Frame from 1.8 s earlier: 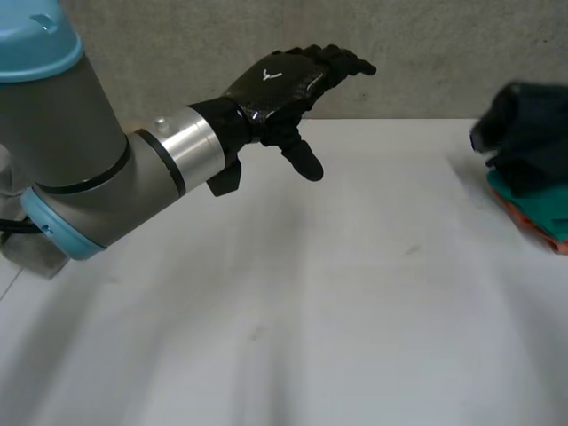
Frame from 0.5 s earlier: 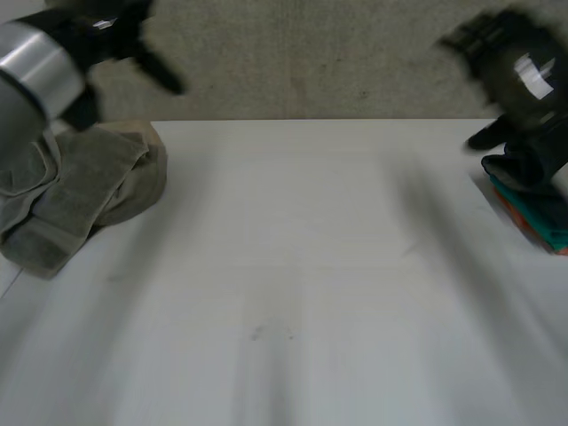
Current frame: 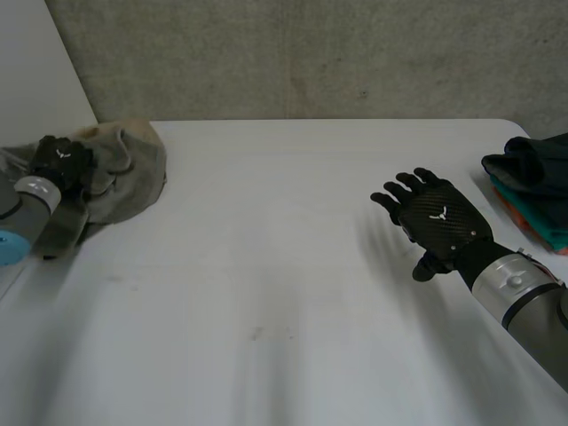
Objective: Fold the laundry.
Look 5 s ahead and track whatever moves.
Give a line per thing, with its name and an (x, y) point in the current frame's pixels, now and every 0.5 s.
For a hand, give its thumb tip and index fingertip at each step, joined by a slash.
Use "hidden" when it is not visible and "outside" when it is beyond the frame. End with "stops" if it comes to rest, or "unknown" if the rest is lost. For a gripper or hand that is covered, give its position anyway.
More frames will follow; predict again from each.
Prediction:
gray towel: (82, 185) (284, 206) (318, 278) (315, 276) (314, 263) (367, 232) (375, 230) (361, 231) (345, 231) (321, 263) (309, 270)
left robot hand: (87, 182)/(93, 163) (271, 169)/(288, 127) (274, 258)/(308, 179) (192, 314)/(211, 238) (186, 275)/(200, 208) (268, 271)/(281, 216) (253, 275)/(275, 207) (274, 269)/(291, 215) (308, 259)/(318, 228) (255, 197)/(270, 169) (226, 189)/(243, 157)
right robot hand: (419, 276)/(374, 197) (455, 251)/(422, 168) (445, 257)/(415, 177) (375, 283)/(340, 232) (358, 203)/(342, 184) (387, 84)/(370, 57) (394, 89)/(373, 70) (386, 104)/(362, 85) (375, 113)/(350, 92) (398, 244)/(344, 189) (404, 303)/(345, 239)

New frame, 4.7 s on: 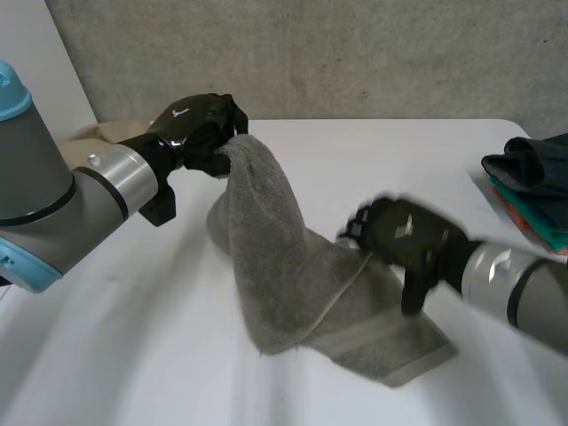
gray towel: (311, 280) (307, 263) (304, 247) (306, 242) (301, 253) (301, 262) (308, 267) (311, 269) (310, 270) (305, 254) (314, 253)
left robot hand: (225, 167)/(242, 138) (226, 203)/(244, 169) (227, 240)/(246, 201) (229, 276)/(253, 237) (197, 296)/(214, 252) (197, 300)/(207, 269) (212, 292)/(219, 272) (217, 286)/(223, 266) (215, 283)/(222, 264) (214, 268)/(220, 251) (222, 279)/(238, 233)
right robot hand: (410, 309)/(342, 237) (401, 299)/(346, 240) (391, 289)/(351, 244) (390, 300)/(358, 263) (390, 299)/(357, 260) (389, 295)/(350, 239) (331, 264)/(283, 208) (302, 242)/(251, 195) (317, 238)/(264, 191) (320, 205)/(282, 166) (352, 211)/(327, 178)

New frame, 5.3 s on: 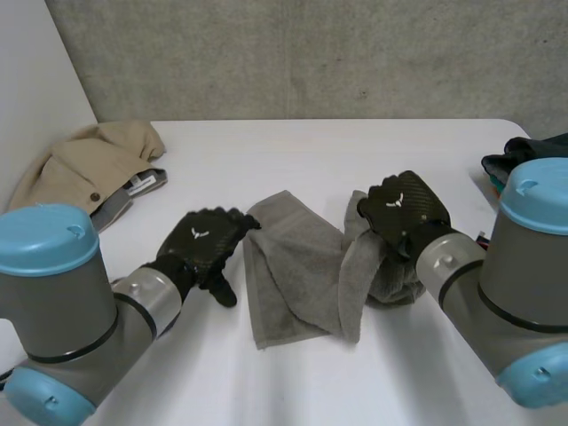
gray towel: (326, 268) (321, 270) (304, 251) (296, 276) (296, 276) (313, 241) (343, 183) (355, 160) (355, 160) (355, 160) (363, 199)
left robot hand: (231, 303)/(258, 226) (286, 316)/(310, 240) (240, 220)/(252, 198) (219, 248)/(246, 193) (182, 298)/(203, 249) (202, 320)/(215, 274) (246, 299)/(255, 243) (266, 258)/(275, 204) (271, 202)/(282, 160) (275, 146)/(288, 115) (263, 215)/(280, 184)
right robot hand: (389, 248)/(362, 213) (357, 226)/(329, 186) (367, 251)/(340, 216) (353, 277)/(318, 194) (389, 270)/(342, 220) (385, 226)/(346, 187) (394, 127)/(365, 82) (395, 93)/(371, 42) (389, 102)/(368, 45) (384, 111)/(366, 49) (415, 152)/(398, 105)

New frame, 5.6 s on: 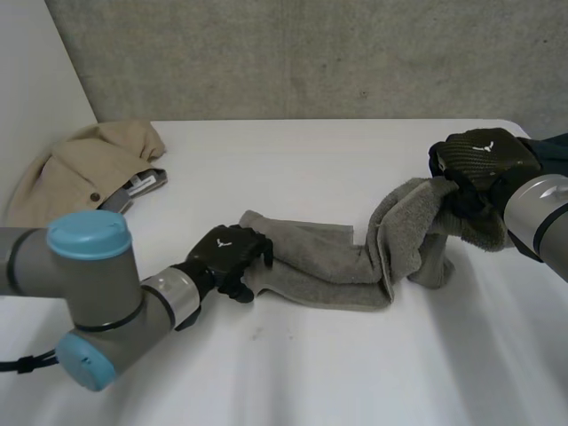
gray towel: (373, 247) (355, 248) (339, 245) (316, 130) (318, 193) (319, 216) (312, 189) (302, 172) (291, 160) (286, 173) (306, 286)
left robot hand: (248, 297)/(269, 265) (198, 241)/(212, 214) (164, 182)/(173, 159) (160, 130)/(166, 107) (171, 191)/(180, 165) (174, 209)/(185, 182) (133, 166)/(143, 139) (131, 157)/(139, 132) (140, 158)/(148, 136) (145, 193)/(155, 172) (136, 360)/(158, 336)
right robot hand: (451, 201)/(436, 173) (481, 220)/(455, 191) (489, 216)/(461, 189) (448, 143)/(438, 116) (438, 217)/(417, 168) (408, 249)/(385, 215) (435, 184)/(420, 158) (435, 170)/(422, 144) (425, 174)/(411, 147) (429, 200)/(413, 173) (493, 315)/(462, 293)

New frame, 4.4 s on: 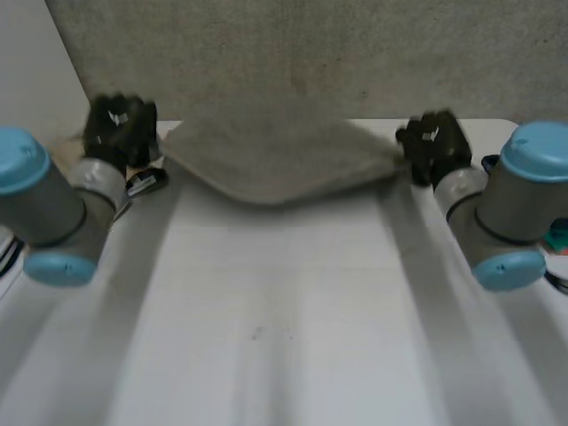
gray towel: (282, 151) (302, 263) (313, 266) (315, 256) (326, 259) (322, 262) (280, 266) (280, 268) (280, 268) (280, 266) (307, 282)
left robot hand: (147, 160)/(154, 139) (138, 327)/(157, 304) (163, 262)/(186, 233) (177, 231)/(205, 177) (177, 243)/(208, 167) (165, 242)/(193, 163) (148, 236)/(171, 151) (214, 244)/(248, 159) (244, 260)/(262, 192) (182, 260)/(197, 185) (204, 242)/(218, 157)
right robot hand: (416, 178)/(403, 149) (481, 292)/(452, 269) (461, 255)/(438, 229) (463, 263)/(439, 221) (507, 286)/(483, 243) (439, 276)/(423, 251) (228, 288)/(210, 256) (352, 318)/(314, 243) (379, 319)/(347, 255) (380, 301)/(353, 257) (321, 310)/(290, 253)

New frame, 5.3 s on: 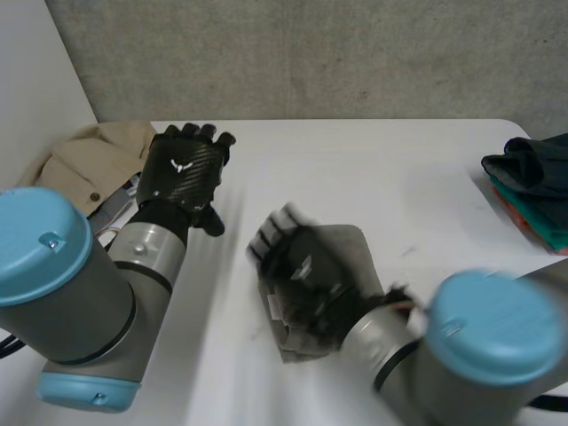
gray towel: (324, 291) (324, 291) (324, 291) (316, 284) (355, 215) (468, 141) (536, 154) stops
dark navy folded garment: (535, 170) (535, 170) (535, 170) (535, 170) (535, 170) (534, 176) (533, 185) stops
tan shorts: (85, 185) (85, 185) (85, 185) (85, 185) (85, 185) (85, 185) (85, 185) (85, 185) (90, 184) (103, 182) (110, 181)
left robot hand: (217, 232)/(231, 139) (243, 256)/(257, 167) (268, 280)/(283, 194) (307, 270)/(352, 182) (322, 243)/(384, 149) (312, 223)/(372, 124) (315, 231)/(376, 132) (269, 168)/(313, 77) (184, 81)/(197, 19) (158, 100)/(169, 67) (142, 112)/(153, 96)
right robot hand: (286, 315)/(252, 250) (332, 311)/(297, 240) (378, 307)/(342, 230) (360, 312)/(327, 254) (383, 239)/(358, 196) (428, 142)/(410, 102) outside outside (522, 116)/(522, 43) (453, 230)/(429, 150) (412, 298)/(373, 215)

